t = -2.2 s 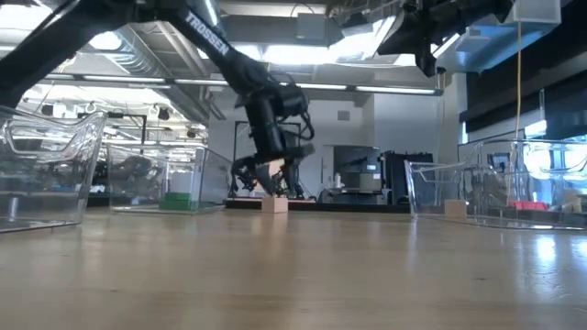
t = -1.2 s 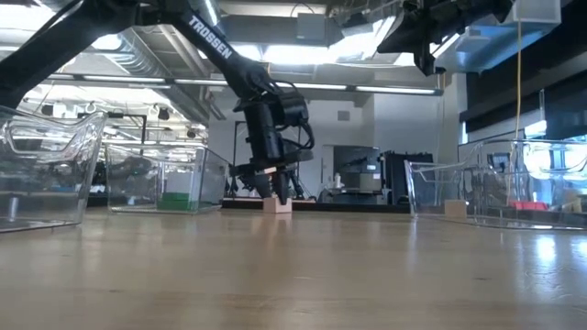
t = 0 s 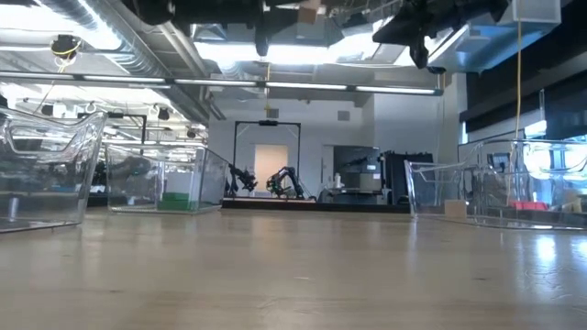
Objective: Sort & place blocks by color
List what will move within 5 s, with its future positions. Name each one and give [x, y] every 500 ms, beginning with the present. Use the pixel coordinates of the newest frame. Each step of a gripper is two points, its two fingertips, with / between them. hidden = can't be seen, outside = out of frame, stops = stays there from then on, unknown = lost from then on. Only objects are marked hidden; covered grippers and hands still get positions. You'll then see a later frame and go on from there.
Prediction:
tan wooden block: [309, 8] [308, 7] [310, 9] [313, 13] [336, 26] [365, 41] [401, 66] [442, 98] [483, 130] [512, 157] [512, 184]
robot's left gripper: [310, 10]/outside [308, 6]/outside [310, 12]/outside [313, 19]/[314, 6] [313, 16]/[314, 3] [291, 28]/outside [267, 2]/outside outside outside outside outside
robot's right gripper: [372, 38]/[373, 40] [370, 26]/[370, 34] outside/[326, 26] outside/[313, 15] outside/[312, 3] outside/[338, 12] [396, 72]/[398, 81] [430, 101]/[432, 109] [473, 130]/[480, 137] [491, 149]/[504, 155] [484, 181]/[496, 184]

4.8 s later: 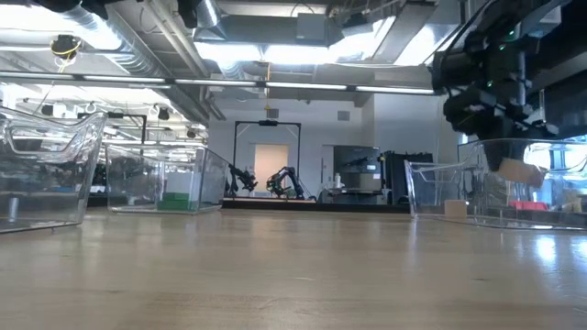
tan wooden block: [522, 173] [496, 200] [495, 205] [493, 210] stops
robot's left gripper: outside outside outside outside outside outside [225, 8]/outside outside outside stops
robot's right gripper: [493, 169]/[506, 173] [471, 196]/[484, 198] [468, 205]/[489, 207] [417, 126]/[431, 145] outside/[367, 26] outside/[363, 16] outside/[368, 14] [483, 11]/[505, 63] [535, 109]/outside [534, 178]/outside [580, 178]/outside

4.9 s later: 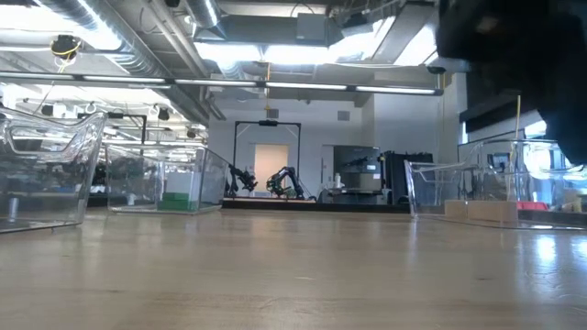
tan wooden block: hidden hidden hidden hidden [431, 63] [348, 13] [344, 6] [355, 20] [406, 87] [457, 154] [497, 209]
robot's right gripper: [585, 162]/outside [563, 233]/outside outside [559, 147]/[585, 162] [399, 54]/[403, 80] outside/[338, 3] outside outside [425, 103]/[430, 110] [494, 188]/[504, 186] [488, 203]/[499, 203]

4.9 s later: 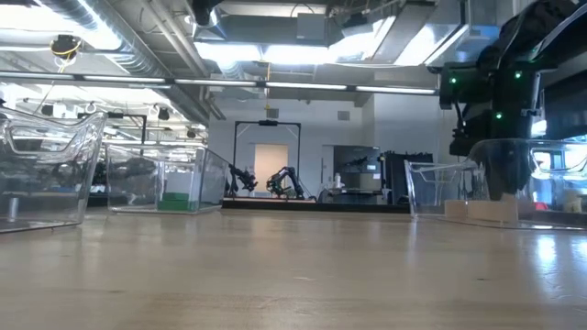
tan wooden block: [491, 211] [483, 211] [475, 211] stops
tan wooden block: [498, 208] [492, 210] [486, 212] stops
robot's left gripper: outside outside outside outside outside outside outside outside outside [149, 25]/[149, 25] [143, 81]/[143, 81]
robot's right gripper: [493, 201]/[505, 200] [487, 202]/[499, 203] [481, 203]/[508, 207] [415, 99]/[431, 121] outside outside outside outside outside stops

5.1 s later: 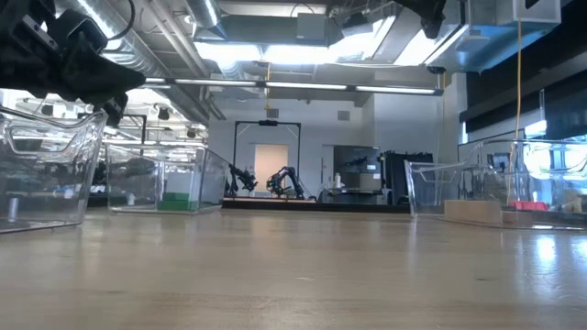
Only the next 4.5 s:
robot's right gripper: outside outside outside [494, 33]/[494, 33] [493, 62]/[493, 62] [486, 70]/[483, 72] stops

